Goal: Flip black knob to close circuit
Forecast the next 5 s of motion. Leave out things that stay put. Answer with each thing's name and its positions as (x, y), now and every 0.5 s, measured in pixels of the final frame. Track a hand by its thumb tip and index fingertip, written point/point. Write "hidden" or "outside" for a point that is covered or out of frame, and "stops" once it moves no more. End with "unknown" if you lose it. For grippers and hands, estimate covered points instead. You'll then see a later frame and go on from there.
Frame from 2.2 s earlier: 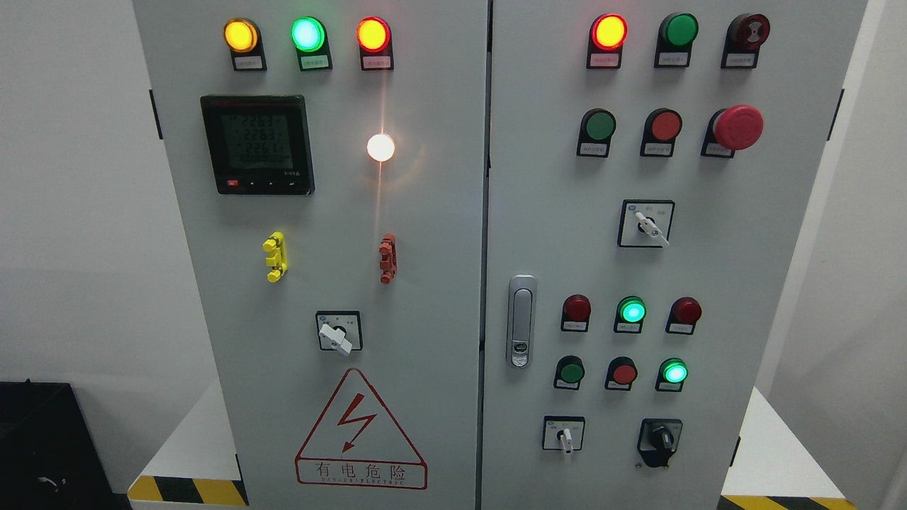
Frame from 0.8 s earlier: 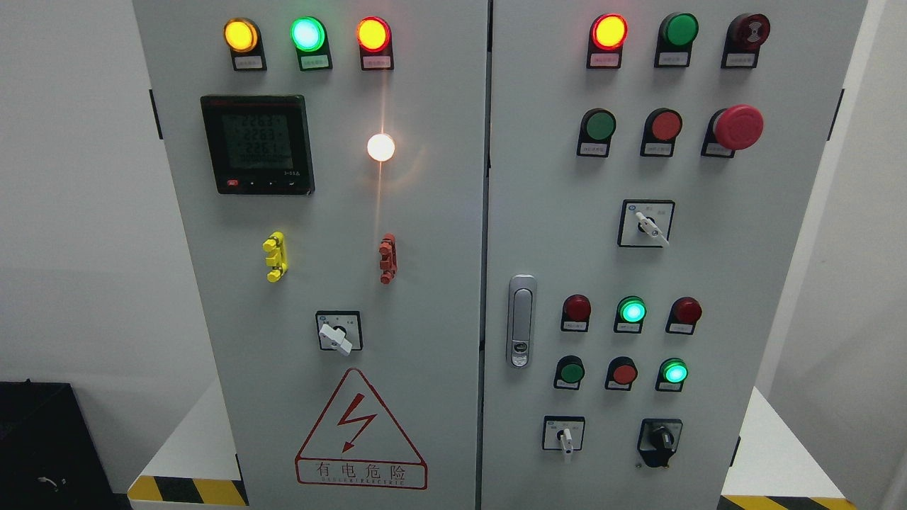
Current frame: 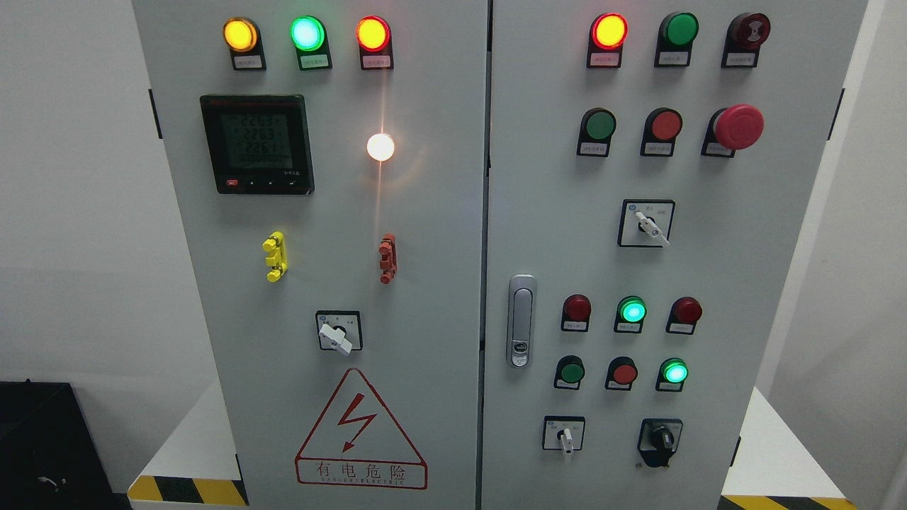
robot hand: outside outside outside outside outside (626, 479)/(689, 465) (630, 470)/(691, 458) (635, 461)/(695, 451) (640, 458)/(701, 449) (646, 458)/(706, 450) (648, 457)/(709, 449)

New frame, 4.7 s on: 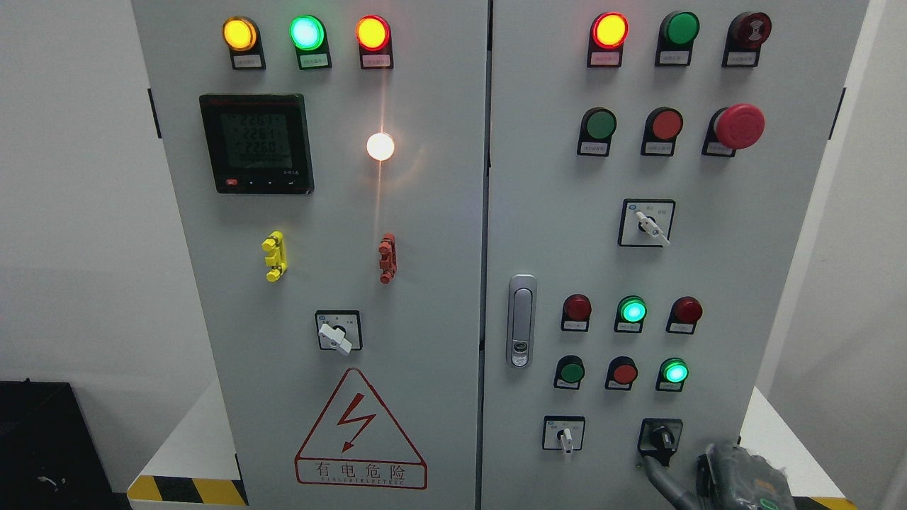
robot hand: (648, 458)/(709, 450) (648, 456)/(710, 448) (648, 456)/(710, 448) (651, 458)/(711, 448) (660, 462)/(723, 452) (667, 465)/(731, 453) (670, 463)/(735, 452) (666, 461)/(731, 452) (662, 459)/(727, 452) (670, 476)/(731, 476) (659, 488)/(712, 490)

